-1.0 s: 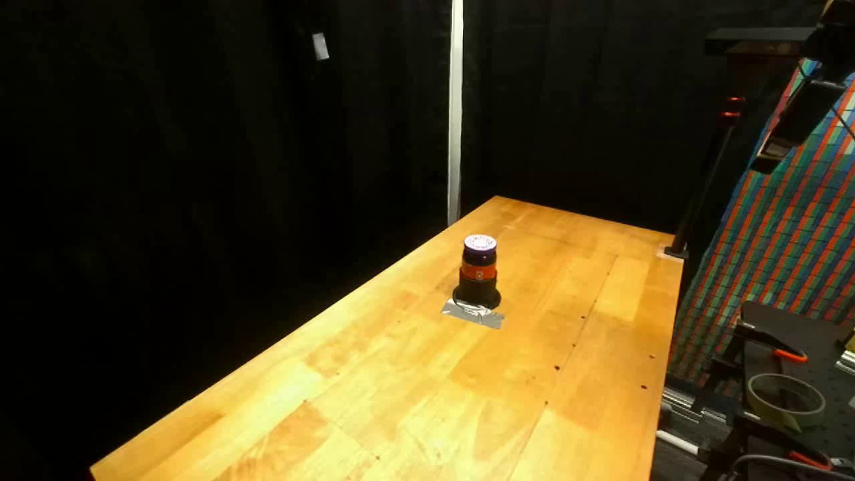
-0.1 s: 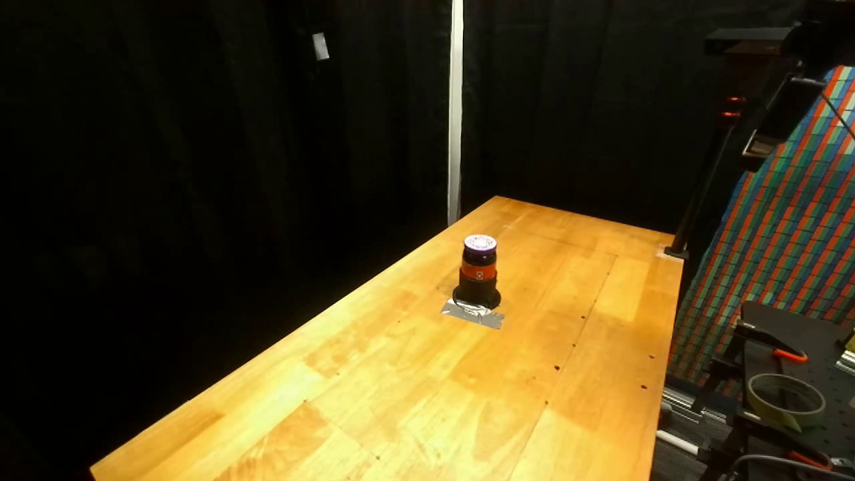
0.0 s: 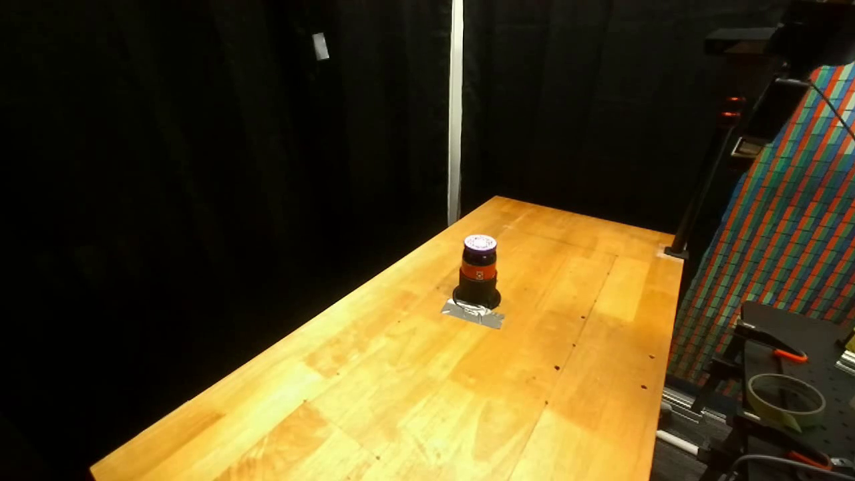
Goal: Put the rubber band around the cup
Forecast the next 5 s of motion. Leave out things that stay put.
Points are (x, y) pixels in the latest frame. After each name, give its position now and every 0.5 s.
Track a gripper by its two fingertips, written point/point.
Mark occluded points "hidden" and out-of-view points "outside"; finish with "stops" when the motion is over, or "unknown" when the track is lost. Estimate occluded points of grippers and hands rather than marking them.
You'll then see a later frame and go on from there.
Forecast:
thin rubber band: (741, 156) (638, 156) (529, 171) (500, 193) (474, 214) (473, 227) (473, 238) (478, 241) (490, 251) (491, 260) (488, 258)
gripper: (745, 144)/(734, 167) (645, 154)/(629, 174) (540, 172)/(517, 187) (502, 192)/(476, 206) (488, 212)/(461, 227) (486, 227)/(459, 242) (487, 237)/(460, 252) (494, 243)/(466, 258) (510, 251)/(483, 268) (509, 259)/(488, 273) (506, 268)/(502, 271)

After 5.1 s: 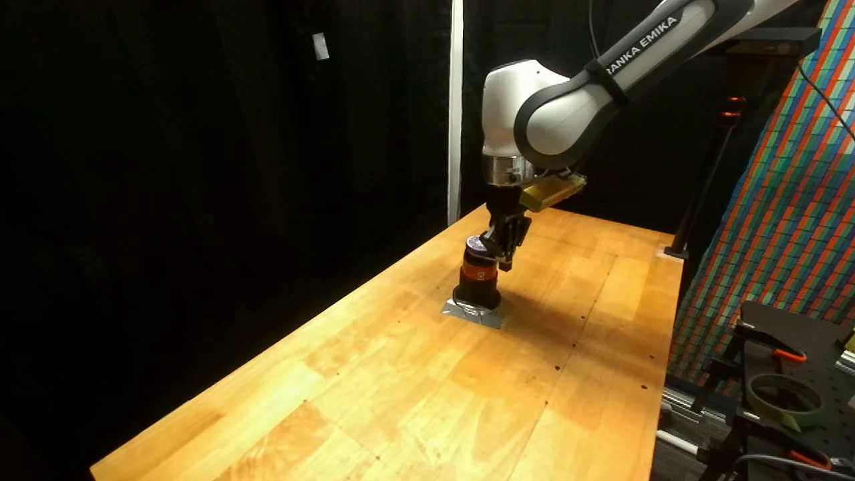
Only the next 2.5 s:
gripper: (507, 268)/(504, 270) (509, 267)/(506, 269) (510, 262)/(507, 263) (512, 249)/(510, 250) (519, 254)/(517, 255) (526, 256)/(524, 256)

